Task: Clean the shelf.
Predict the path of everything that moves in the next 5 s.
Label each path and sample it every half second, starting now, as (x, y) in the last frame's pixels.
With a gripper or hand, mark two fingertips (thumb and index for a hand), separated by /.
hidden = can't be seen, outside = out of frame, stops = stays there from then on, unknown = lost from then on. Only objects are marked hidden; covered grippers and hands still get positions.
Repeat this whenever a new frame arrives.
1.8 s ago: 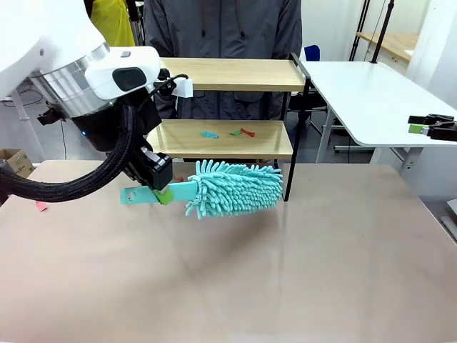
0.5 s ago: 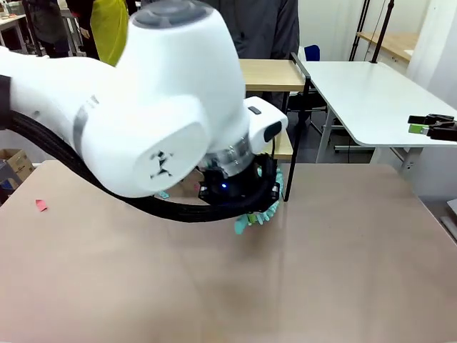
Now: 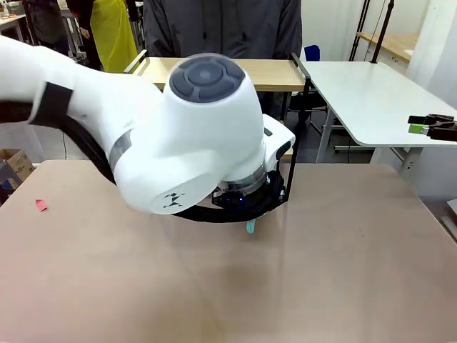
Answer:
turquoise microfiber duster: (258, 191) (261, 186) (265, 189) (267, 190) (254, 191) (218, 191) (169, 191) (171, 190) (169, 182) (164, 181) (167, 184)
robot's left gripper: (259, 214)/(253, 214) (265, 207)/(259, 207) (275, 216)/(270, 216) (278, 219)/(273, 219) (266, 222)/(261, 222) (218, 223)/(213, 222) (159, 219)/(154, 219) (163, 217)/(157, 217) (163, 197)/(157, 197) (159, 195)/(153, 195) (153, 200)/(147, 199)

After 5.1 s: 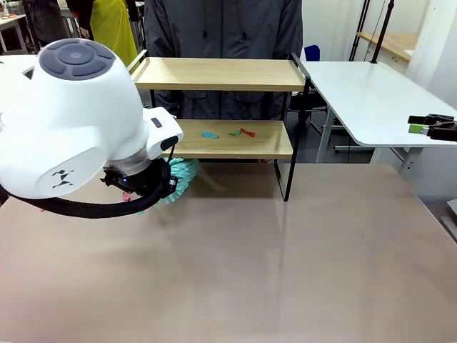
turquoise microfiber duster: (168, 184) (169, 181) (162, 177) (141, 174) (121, 170) (109, 168) stops
person's hand: outside outside outside outside outside outside outside outside (199, 106)/(195, 112) (196, 115)/(192, 122) (195, 119)/(191, 126)
robot's left gripper: (156, 199)/(150, 198) (156, 191)/(152, 189) (104, 192)/(101, 189) (46, 164)/(46, 159) (44, 143)/(44, 138) (47, 150)/(47, 145) stops

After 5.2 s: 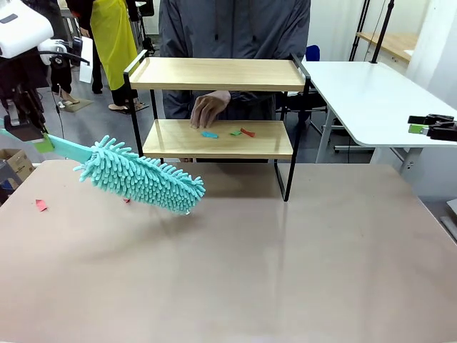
turquoise microfiber duster: (109, 168) (112, 168) (156, 158) (207, 138) (236, 125) (258, 125) (269, 133) (271, 141) (254, 144) (195, 139) (152, 131)
person's hand: (195, 119)/(191, 126) (195, 119)/(191, 126) (195, 119)/(191, 126) (205, 107)/(203, 114) outside outside outside outside outside outside outside
robot's left gripper: (47, 149)/(47, 145) (47, 149)/(47, 145) (88, 152)/(88, 148) (165, 140)/(161, 138) (198, 133)/(192, 131) (245, 143)/(239, 141) (258, 157)/(252, 156) (261, 174)/(256, 173) (244, 176)/(239, 175) (179, 170)/(173, 169) (124, 155)/(118, 153)

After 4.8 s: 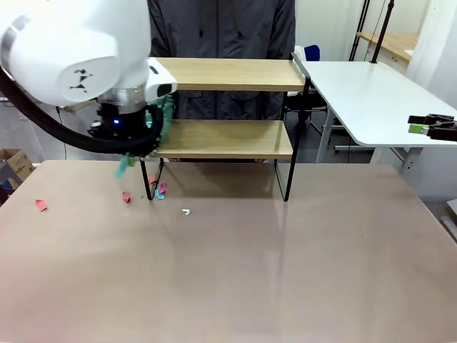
turquoise microfiber duster: (148, 133) (158, 129) (168, 124) (179, 120) (147, 151) (125, 194) (125, 212) (123, 206) (124, 206) (164, 191) (186, 179)
robot's left gripper: (130, 162)/(124, 160) (132, 150)/(126, 148) (144, 126)/(139, 125) (133, 133)/(130, 131) (76, 142)/(76, 140) (40, 171)/(43, 168) (45, 181)/(48, 177) (43, 177)/(46, 174) (44, 177)/(47, 173) (87, 169)/(89, 165) (122, 165)/(124, 161)
robot's right gripper: (408, 122)/(409, 128) (408, 122)/(409, 128) (408, 122)/(409, 128) (408, 122)/(409, 128) (408, 122)/(409, 128) (408, 122)/(409, 128) (408, 122)/(409, 128) (408, 122)/(409, 128) (408, 120)/(409, 127) (376, 85)/(387, 91) (353, 104)/(372, 110)

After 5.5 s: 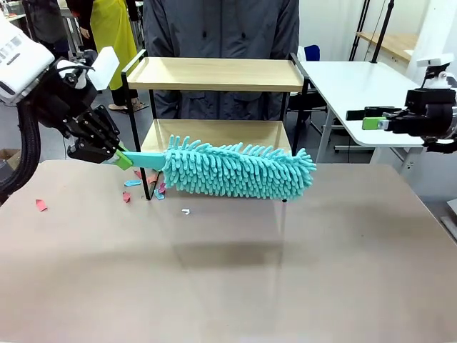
turquoise microfiber duster: (208, 167) (206, 166) (206, 166) (206, 166) (206, 166) (206, 166) (205, 167) (205, 168) (204, 169) (202, 171) (202, 152)
robot's left gripper: (129, 166)/(131, 161) (127, 165)/(129, 161) (128, 165)/(129, 161) (127, 165)/(129, 161) (127, 165)/(129, 161) (127, 165)/(129, 161) (127, 165)/(129, 161) (124, 170)/(129, 156) (110, 161)/(120, 134) (44, 128)/(60, 104) (1, 130)/(21, 107)
robot's right gripper: (345, 117)/(360, 123) (333, 142)/(345, 153) (307, 159)/(316, 174) (288, 162)/(298, 177) (271, 167)/(284, 183) (262, 172)/(264, 175) stops

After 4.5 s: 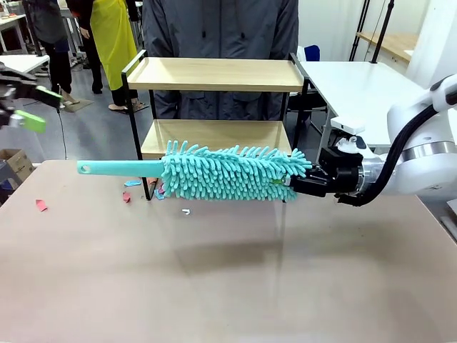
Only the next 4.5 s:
turquoise microfiber duster: (202, 171) (202, 152) (226, 79) (316, 7) (401, 22) (405, 72) (401, 112) stops
robot's left gripper: (44, 128)/(60, 104) (1, 130)/(21, 107) (7, 131)/(26, 109) stops
robot's right gripper: (264, 174)/(266, 177) (264, 173)/(266, 176) (284, 86)/(286, 89) outside (441, 6)/(437, 5) (445, 85)/(440, 85) (428, 121)/(423, 120) stops

